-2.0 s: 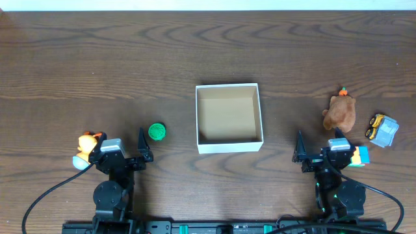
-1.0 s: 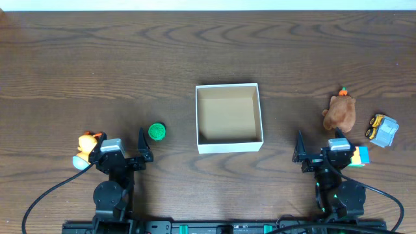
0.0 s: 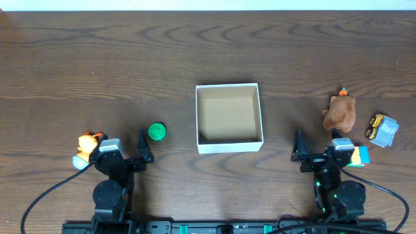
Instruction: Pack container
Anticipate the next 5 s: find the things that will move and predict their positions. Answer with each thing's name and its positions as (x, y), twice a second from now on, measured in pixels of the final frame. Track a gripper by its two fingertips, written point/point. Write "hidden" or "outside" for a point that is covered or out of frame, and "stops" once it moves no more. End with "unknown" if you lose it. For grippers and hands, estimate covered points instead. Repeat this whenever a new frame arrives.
yellow and grey toy truck: (383, 130) (383, 130) (383, 130) (383, 130) (383, 130) (382, 131) (382, 131) (382, 131) (380, 130) (376, 124) (359, 95)
left gripper: (105, 134)/(142, 128) (90, 124)/(136, 118) (92, 118)/(139, 116) stops
right gripper: (298, 130)/(334, 128) (341, 117)/(380, 110) (387, 104)/(412, 130) (386, 109)/(411, 133) (376, 114)/(402, 135) (375, 117)/(401, 136) (374, 118)/(400, 136) (374, 119)/(398, 135) (373, 120)/(393, 132) (372, 114)/(388, 127) (360, 83)/(366, 103)

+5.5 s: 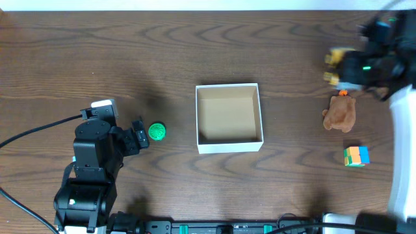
yellow and grey toy truck: (343, 68) (305, 80) (273, 95) (245, 109) (246, 110) (247, 111) stops
brown capybara plush: (340, 112) (340, 112) (340, 112) (340, 112) (340, 112) (340, 112) (340, 112) (340, 112) (340, 112) (338, 109) (316, 72)
right gripper: (348, 55)/(346, 81) (305, 70)/(311, 88) (267, 88)/(282, 97) (234, 104)/(256, 105) (235, 104)/(258, 106) (235, 103)/(260, 106) (229, 89)/(262, 90) (330, 68)/(362, 81) (329, 104)/(360, 116) (332, 105)/(351, 112) (310, 76)/(328, 81)

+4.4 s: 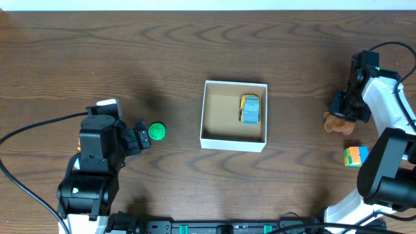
brown capybara plush: (341, 115) (324, 69) (259, 89) (220, 102) (221, 104) stops
right gripper: (334, 110)/(353, 117) (319, 73)/(337, 78) (252, 94)/(269, 100) (211, 106)/(229, 113) (212, 106)/(230, 113) (212, 106)/(230, 114) (244, 78)/(270, 86) (313, 102)/(334, 128) (350, 128)/(365, 164) (343, 136)/(356, 173) (346, 141)/(356, 169)

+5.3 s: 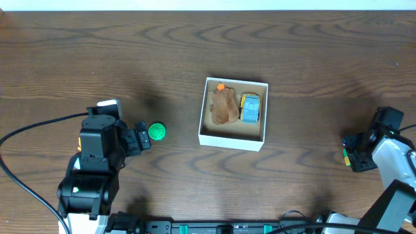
yellow and grey toy truck: (250, 108) (250, 108) (250, 108) (250, 108) hidden hidden hidden (249, 110) (249, 110) (244, 108) (242, 107)
brown capybara plush: (224, 105) (224, 105) (224, 105) (224, 105) (224, 105) (223, 106) (223, 107) (223, 107) (223, 107) (217, 108) (214, 109)
multicoloured puzzle cube: (355, 155) (354, 155) hidden (250, 109) (250, 115) (250, 125) (250, 133) (250, 133) (250, 133) (248, 131) (246, 130)
right gripper: (348, 144)/(356, 166) (348, 144)/(356, 167) (338, 126)/(350, 145) (282, 106)/(290, 125) (246, 108)/(255, 125) (242, 121)/(257, 129) (241, 127)/(260, 128) (251, 108)/(264, 112) (258, 106)/(267, 108) (254, 99)/(263, 100) (266, 93)/(274, 95)

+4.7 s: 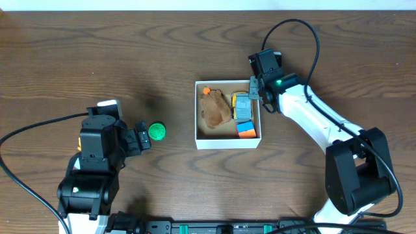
orange duck toy with blue cap: (86, 150) (86, 150) hidden (86, 150) (86, 152) (87, 153) (92, 142) (170, 89) (206, 113) (227, 128) (224, 131)
left gripper: (96, 121)/(143, 120) (92, 124)/(137, 121) (74, 140)/(111, 125) (71, 148)/(99, 132) (73, 151)/(99, 138) (79, 151)/(95, 145) (83, 140)/(100, 135) (162, 83)/(174, 101) (200, 106)/(208, 123) (219, 118)/(226, 137) (206, 112)/(214, 134)
right gripper: (253, 95)/(261, 96) (277, 97)/(286, 99) (308, 115)/(314, 118) (306, 118)/(313, 121) (306, 119)/(313, 122) (306, 120)/(313, 123) (306, 118)/(312, 121) (313, 107)/(318, 112) stops

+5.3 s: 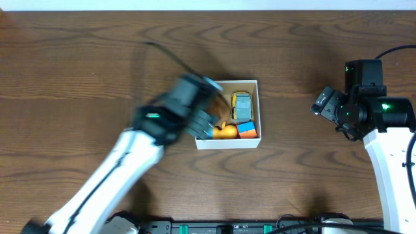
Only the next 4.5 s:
left gripper: (198, 109)/(207, 132) (123, 109)/(160, 102) (132, 130)/(170, 120) (134, 135)/(172, 124) (135, 138)/(173, 127) (140, 136)/(169, 128) (145, 135)/(164, 129) (152, 124)/(171, 120) (190, 106)/(206, 111) (222, 115)/(234, 128)

